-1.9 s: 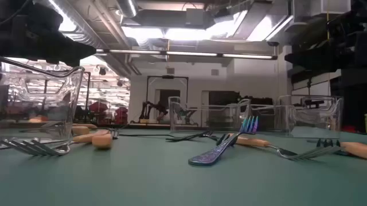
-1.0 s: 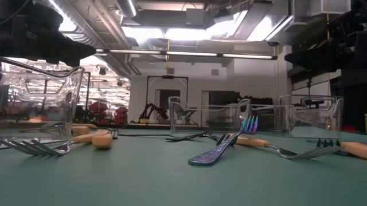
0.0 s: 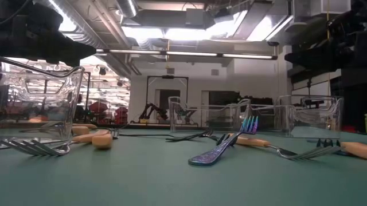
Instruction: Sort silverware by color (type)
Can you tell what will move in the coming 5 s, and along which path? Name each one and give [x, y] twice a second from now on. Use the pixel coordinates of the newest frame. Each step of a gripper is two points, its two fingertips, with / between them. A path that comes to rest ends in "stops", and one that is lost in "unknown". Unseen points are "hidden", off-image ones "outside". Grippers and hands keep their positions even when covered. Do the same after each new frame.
robot's right gripper: [287, 58]/[285, 58] [287, 49]/[285, 51] [292, 23]/[285, 32] [288, 9]/[279, 17] [277, 10]/[265, 18] [281, 33]/[264, 43] [333, 75]/[300, 80] [349, 118]/[313, 119] [347, 145]/[311, 141] [340, 151]/[321, 148] [331, 150]/[329, 150]

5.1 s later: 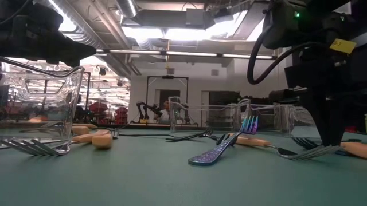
black fork: [325, 143] [320, 139] [299, 113] [268, 72] [236, 49] [213, 52] [208, 62] [209, 91] [207, 115] [206, 120] [205, 125]
robot's right gripper: [330, 150]/[330, 150] [330, 147]/[329, 147] [306, 119]/[306, 119] [275, 74]/[275, 74] [229, 46]/[229, 46] [204, 52]/[204, 52] [205, 59]/[205, 59] [203, 92]/[203, 92] [204, 121]/[204, 121] [201, 122]/[201, 121] [201, 122]/[200, 121]

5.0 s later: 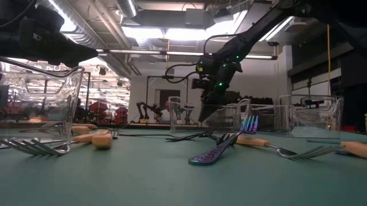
robot's left gripper: [97, 53]/[96, 52] [97, 53]/[96, 52] [101, 39]/[101, 38] [99, 29]/[98, 21] [112, 21]/[113, 14] [128, 43]/[133, 38] [109, 76]/[116, 73] [94, 94]/[102, 93] [82, 110]/[90, 111] [78, 113]/[86, 114] [73, 121]/[81, 123]
robot's right gripper: [201, 122]/[200, 121] [201, 122]/[200, 121] [202, 100]/[202, 99] [219, 59]/[217, 59] [249, 23]/[247, 25] [272, 12]/[268, 14] stops

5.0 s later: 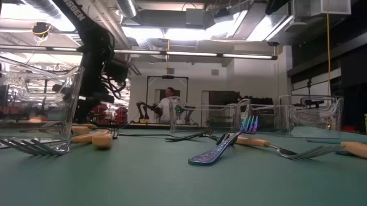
wooden-handled fork: [68, 126] [68, 126] [69, 126] [75, 125] [96, 109] [119, 84] [126, 47] [107, 17] [61, 9] [17, 46] [10, 95]
robot's left gripper: [73, 121]/[81, 123] [66, 128]/[74, 130] [69, 130]/[73, 131] [73, 129]/[74, 130] [98, 117]/[100, 117] [121, 87]/[123, 87] [127, 51]/[128, 50] [84, 13]/[86, 11] outside outside outside
robot's right gripper: [272, 12]/[268, 14] [272, 12]/[268, 14] [273, 12]/[269, 14] [284, 15]/[280, 17] [297, 38]/[293, 40] [301, 47]/[297, 48] stops

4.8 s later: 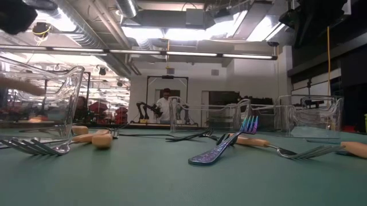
wooden-handled fork: [11, 84] [9, 113] [8, 115] [7, 126] [7, 132] stops
robot's left gripper: outside outside outside outside outside [36, 13]/outside [156, 45]/[158, 39] [175, 54]/[176, 49] stops
robot's right gripper: [301, 47]/[296, 48] [301, 47]/[296, 48] [301, 47]/[297, 48] [301, 47]/[297, 48] [301, 47]/[297, 48] [301, 47]/[297, 48] [312, 49]/[306, 52] [332, 63]/[326, 67] [361, 115]/[353, 115] outside/[361, 136] outside

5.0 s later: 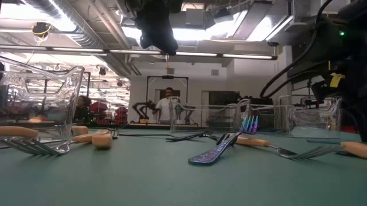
blue fork: [347, 144] [347, 144] [347, 144] [345, 133] [322, 92] [283, 57] [282, 74] [289, 105] [297, 125] [300, 131] [300, 131]
robot's right gripper: outside outside outside outside [325, 93]/[325, 93] [283, 61]/[283, 61] [277, 76]/[277, 76] [282, 109]/[282, 109] [292, 125]/[292, 125] stops

